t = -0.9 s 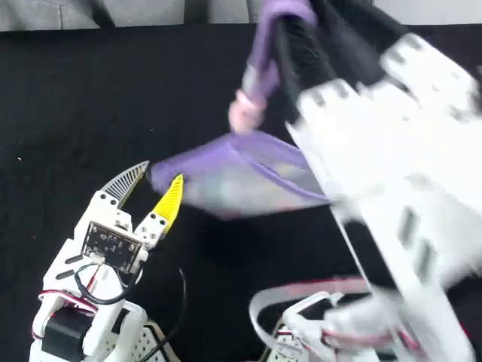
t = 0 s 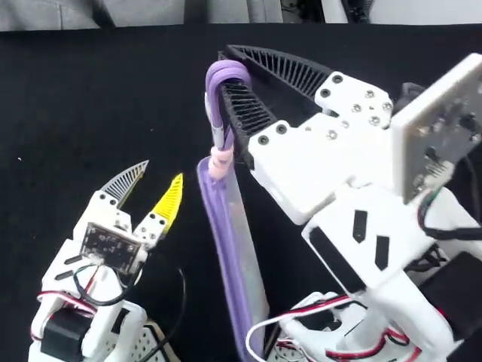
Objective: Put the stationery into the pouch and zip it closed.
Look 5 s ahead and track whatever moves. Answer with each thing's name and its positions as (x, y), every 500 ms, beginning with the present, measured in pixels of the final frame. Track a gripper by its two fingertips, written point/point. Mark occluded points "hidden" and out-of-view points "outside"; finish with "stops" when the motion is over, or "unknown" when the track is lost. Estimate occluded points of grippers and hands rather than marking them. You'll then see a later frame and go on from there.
purple translucent zip pouch: (234, 258) (237, 254) (240, 250) (239, 248) (238, 248) (237, 247) (227, 250) (201, 236) (187, 226) (181, 215) (179, 209)
left gripper: (148, 161)/(182, 174) (170, 172)/(208, 192) (191, 183)/(234, 211) (196, 188)/(239, 217) (197, 191)/(240, 220) (196, 188)/(240, 217) (199, 178)/(236, 199) (188, 173)/(208, 185) (183, 174)/(197, 180) stops
right gripper: (220, 52)/(227, 46) (225, 63)/(233, 56) (230, 73)/(238, 67) (229, 77)/(238, 70) (227, 79)/(235, 72) (225, 80)/(233, 73) (208, 90)/(216, 83) (231, 52)/(239, 46) (256, 13)/(270, 11) outside outside

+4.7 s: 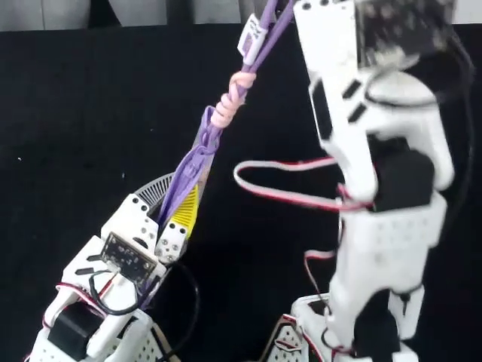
purple translucent zip pouch: (178, 210) (180, 208) (182, 206) (189, 205) (191, 206) (188, 193) (185, 175) stops
left gripper: (183, 172)/(197, 179) (181, 174)/(194, 180) (180, 176)/(190, 181) (179, 179)/(190, 183) (178, 179)/(189, 184) (152, 172)/(179, 180) (123, 166)/(171, 178) (145, 174)/(187, 189) (143, 168)/(164, 178) (126, 176)/(131, 178) (98, 199)/(103, 200)
right gripper: outside outside (288, 36)/(295, 33) (290, 44)/(298, 41) (303, 51)/(311, 48) (298, 54)/(308, 51) (285, 55)/(298, 51) (288, 60)/(307, 54) (309, 55)/(324, 49) (324, 92)/(336, 88) (313, 168)/(321, 166)

